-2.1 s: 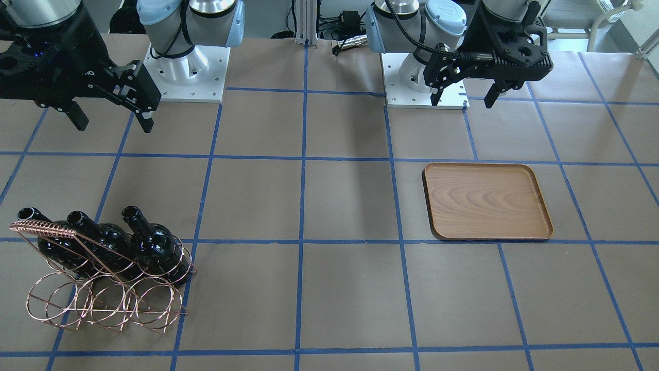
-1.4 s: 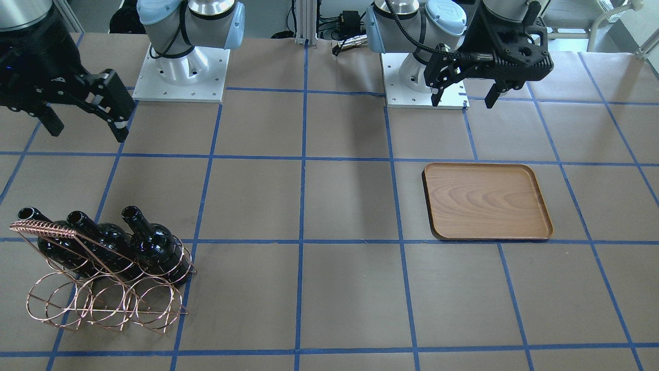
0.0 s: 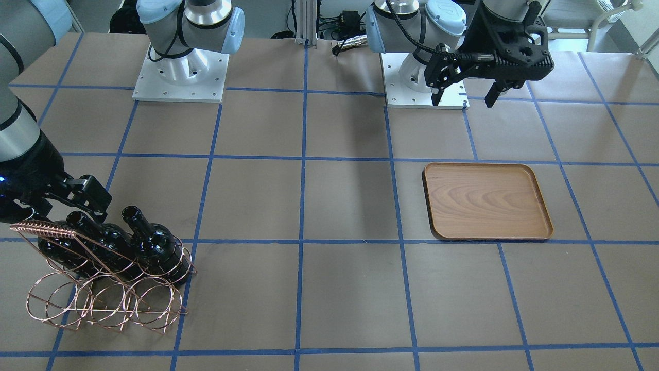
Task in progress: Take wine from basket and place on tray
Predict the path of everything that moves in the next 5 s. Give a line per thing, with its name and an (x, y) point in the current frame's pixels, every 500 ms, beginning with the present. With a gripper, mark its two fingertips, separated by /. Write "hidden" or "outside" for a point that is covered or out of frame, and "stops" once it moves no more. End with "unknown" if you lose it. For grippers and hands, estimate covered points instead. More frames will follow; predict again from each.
dark wine bottle: (108, 248) (108, 248) (108, 248) (108, 248) (107, 247) (99, 235) (123, 191) (193, 129) (282, 156) (304, 165) (323, 173)
robot's left gripper: (485, 105)/(436, 103) (485, 105)/(436, 104) (484, 106)/(435, 104) (484, 105)/(435, 104) (484, 105)/(435, 104) (484, 106)/(435, 104) (487, 106)/(438, 105) (494, 107)/(445, 107) (517, 109)/(470, 111) (534, 109)/(488, 114) (535, 109)/(489, 115)
robot's right gripper: (100, 217)/(49, 209) (102, 222)/(52, 215) (106, 226)/(62, 219) (102, 227)/(74, 224) (96, 227)/(79, 225) (79, 206)/(60, 203) (72, 115)/(51, 112) (176, 86)/(157, 81) (277, 119)/(260, 115) (335, 146)/(319, 142) (355, 155)/(340, 151)

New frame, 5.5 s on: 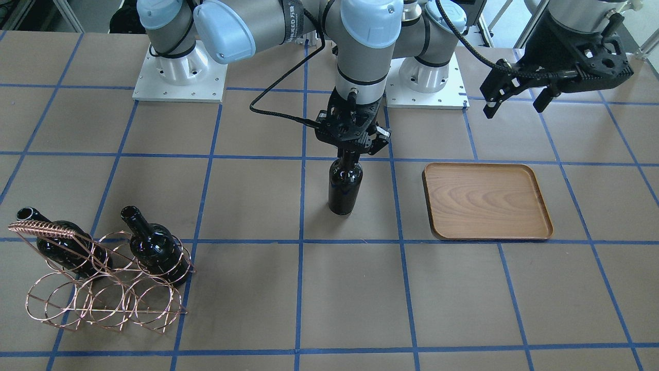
robot's left gripper: (534, 110)/(489, 115) (531, 104)/(486, 109) (529, 106)/(485, 112) (524, 109)/(479, 114) (489, 115)/(441, 115) (426, 128)/(376, 120) (385, 145)/(340, 135) (376, 162)/(333, 151) (363, 162)/(327, 151) (362, 159)/(330, 149) (353, 158)/(338, 153)
robot's right gripper: (354, 158)/(340, 154) (353, 162)/(338, 157) (369, 168)/(336, 159) (340, 156)/(293, 147) (206, 148)/(150, 140) (148, 139)/(90, 130) (142, 133)/(83, 124) (143, 128)/(85, 119) (144, 130)/(87, 121) (145, 125)/(87, 115) (144, 123)/(87, 113)

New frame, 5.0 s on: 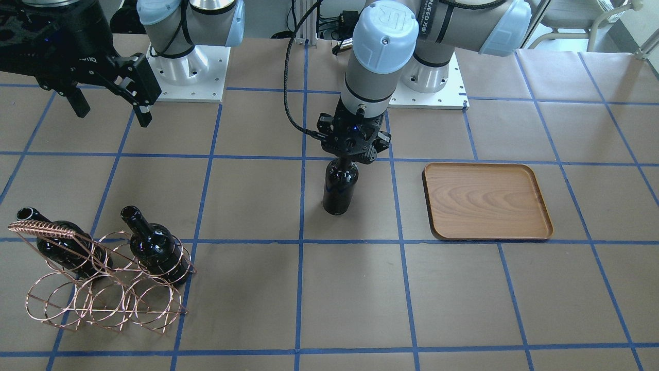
dark wine bottle: (341, 181) (388, 184) (435, 186) (476, 186) (506, 182) stops
robot's left gripper: (353, 158)/(338, 153) (366, 156)/(351, 151) (443, 154)/(426, 150) (510, 157)/(492, 153) (537, 156)/(521, 152) (538, 159)/(523, 155) (534, 160)/(520, 157) (547, 156)/(516, 151) (572, 143)/(526, 143) (519, 138)/(470, 138) (468, 128)/(418, 123)

